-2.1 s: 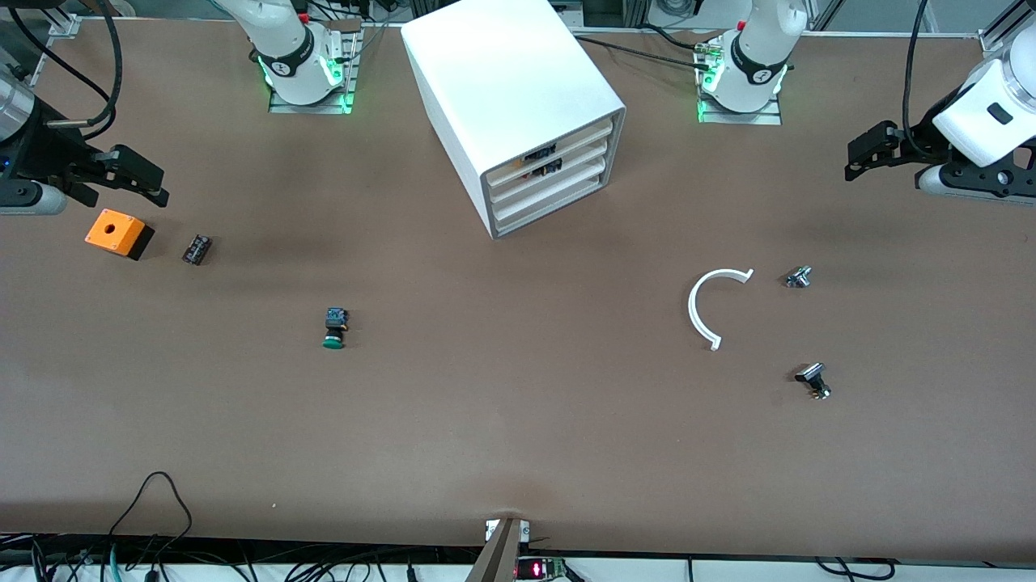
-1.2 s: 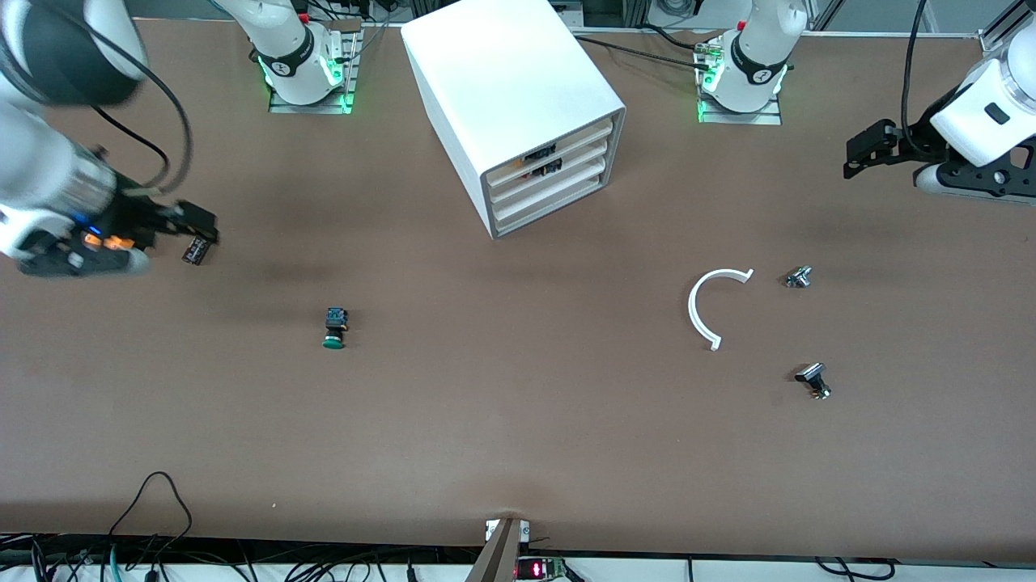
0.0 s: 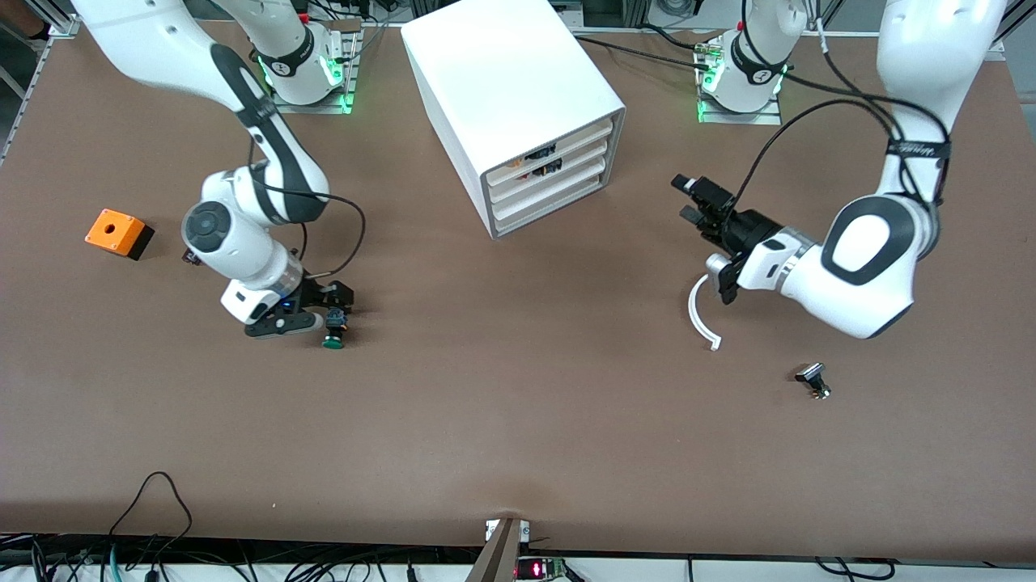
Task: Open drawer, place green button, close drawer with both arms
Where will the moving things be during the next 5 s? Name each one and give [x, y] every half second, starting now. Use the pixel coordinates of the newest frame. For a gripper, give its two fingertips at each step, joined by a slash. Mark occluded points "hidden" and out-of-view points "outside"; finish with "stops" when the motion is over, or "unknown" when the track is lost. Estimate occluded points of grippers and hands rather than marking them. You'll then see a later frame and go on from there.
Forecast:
green push button: [335, 327] [335, 327] [339, 330] [346, 327] [357, 323] [383, 316] [425, 300] [487, 271] [551, 246] [573, 249] [573, 255]
white drawer: [526, 167] [526, 167] [526, 167] [526, 167] [526, 167] [527, 167] [538, 179] [556, 202] [570, 223] stops
robot's left gripper: [675, 179]/[682, 208] [618, 203]/[628, 236] [592, 204]/[601, 236] [575, 187]/[580, 212] [568, 180]/[573, 203] [562, 183]/[564, 191] [569, 197]/[570, 201] [602, 238]/[603, 243] [616, 251]/[619, 265] [654, 235]/[673, 264] [694, 254]/[735, 267]
robot's right gripper: [303, 317]/[344, 310] [319, 320]/[356, 313] [330, 322]/[348, 319] [343, 317]/[361, 317] [354, 305]/[373, 311] [391, 297]/[408, 309] [425, 284]/[441, 300] [497, 248]/[510, 266] [555, 237]/[566, 254] [576, 240]/[586, 255] [577, 244]/[590, 263]

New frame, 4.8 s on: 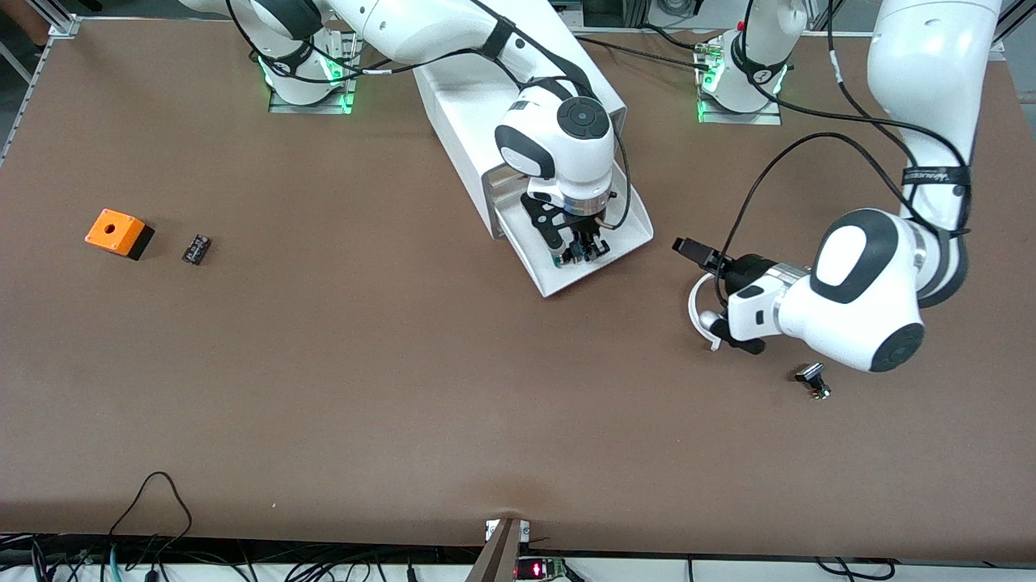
green push button: [573, 254] [572, 256] [571, 257] [571, 257] [571, 257] [557, 234] [540, 209] [529, 192] stops
white drawer: [570, 223] [570, 223] [570, 223] [570, 223] [570, 223] [555, 202] [538, 181] [526, 167] stops
robot's left gripper: [675, 243]/[707, 263] [712, 266]/[759, 276] [694, 306]/[741, 305] [611, 322]/[654, 309] [585, 293]/[623, 277] [566, 259]/[605, 246] [546, 224]/[586, 215] [538, 211]/[577, 202] [536, 210]/[575, 201] [574, 237]/[618, 226] [669, 255]/[721, 249]
robot's right gripper: [579, 243]/[588, 258] [568, 245]/[589, 279] [517, 259]/[545, 296] [400, 300]/[440, 333] [303, 310]/[353, 327] [219, 285]/[273, 295] [155, 233]/[213, 240] [120, 187]/[183, 194] [104, 181]/[170, 186] stops

